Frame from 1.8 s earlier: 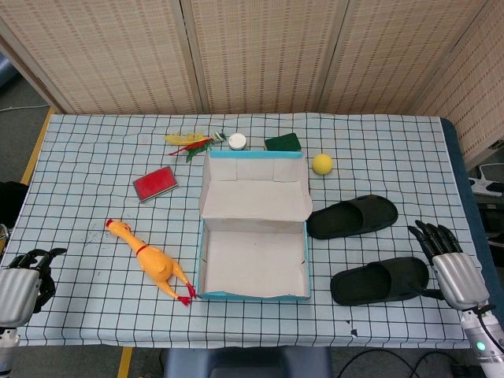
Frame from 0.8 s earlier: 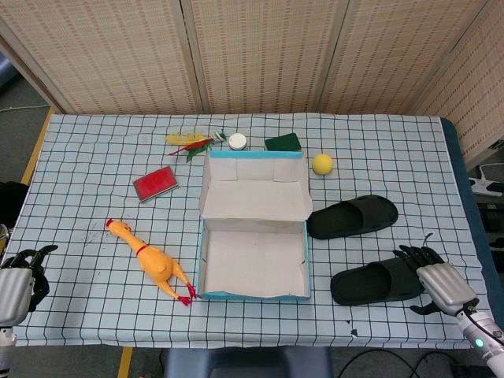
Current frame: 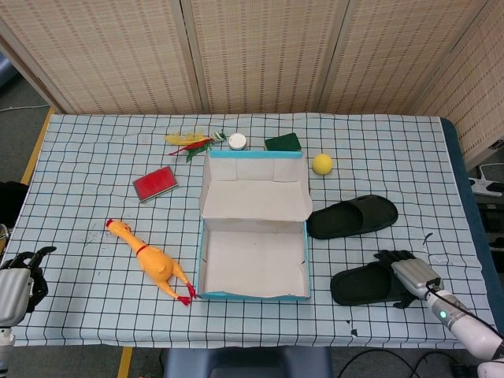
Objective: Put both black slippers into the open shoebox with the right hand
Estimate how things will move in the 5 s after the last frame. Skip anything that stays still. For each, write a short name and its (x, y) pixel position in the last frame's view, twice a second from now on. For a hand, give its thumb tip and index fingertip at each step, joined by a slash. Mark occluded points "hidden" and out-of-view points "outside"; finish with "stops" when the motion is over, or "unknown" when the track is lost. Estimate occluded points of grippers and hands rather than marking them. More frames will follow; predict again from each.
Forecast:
black slipper: (380, 281) (380, 279) (381, 274) (359, 267) (298, 263) (254, 254) (251, 256) (256, 260) (259, 261) (259, 264) (259, 265)
left robot hand: (56, 248)/(36, 255) (57, 249)/(37, 256) (58, 250)/(38, 256) (56, 250)/(36, 256) (47, 249)/(27, 254) (42, 248)/(21, 253) stops
right robot hand: (394, 306)/(374, 256) (389, 300)/(373, 257) (386, 296)/(374, 254) (365, 291)/(352, 245) (308, 285)/(291, 241) (263, 275)/(246, 233) (258, 278)/(243, 236) (262, 282)/(249, 239) (264, 282)/(253, 240) (267, 286)/(251, 239) (280, 277)/(259, 224)

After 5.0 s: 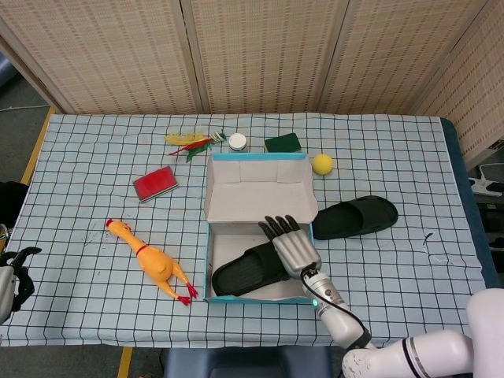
black slipper: (259, 265) (259, 265) (259, 265) (259, 265) (259, 265) (258, 266) (255, 266) (250, 267) (241, 271) stops
black slipper: (352, 217) (352, 217) (352, 217) (352, 217) (352, 217) (352, 218) (353, 220) (352, 218) (342, 224) (330, 230) (291, 245)
open blue shoebox: (261, 229) (261, 229) (261, 229) (261, 229) (261, 229) (261, 229) (257, 230) (249, 231) (238, 233) stops
right robot hand: (280, 277)/(259, 224) (337, 248)/(327, 194) (346, 241)/(337, 191) (353, 236)/(345, 189) (353, 237)/(347, 191) (353, 239)/(348, 196) (355, 238)/(350, 199) (349, 239)/(344, 199) (330, 248)/(325, 211) (318, 255)/(312, 219) (284, 272)/(274, 234)

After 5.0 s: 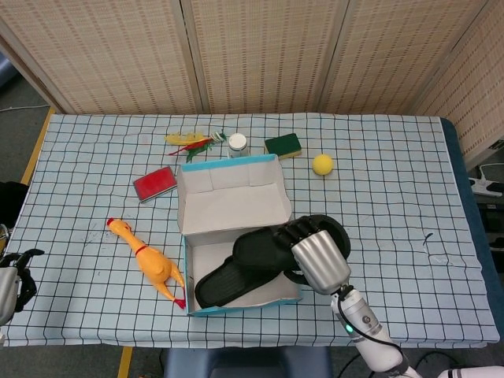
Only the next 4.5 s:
black slipper: (240, 272) (240, 272) (241, 273) (241, 273) (244, 272) (248, 271) (250, 270) (248, 273) stops
black slipper: (291, 245) (257, 248) (249, 246) (243, 246) (243, 253) (247, 250) (247, 247) stops
right robot hand: (284, 272)/(274, 234) (264, 266)/(246, 232) (259, 262)/(241, 228) (256, 260)/(238, 227) (256, 263)/(239, 233) (261, 261)/(246, 232) (262, 261)/(247, 230) (258, 267)/(239, 225) (261, 273)/(242, 223) (277, 262)/(266, 226)

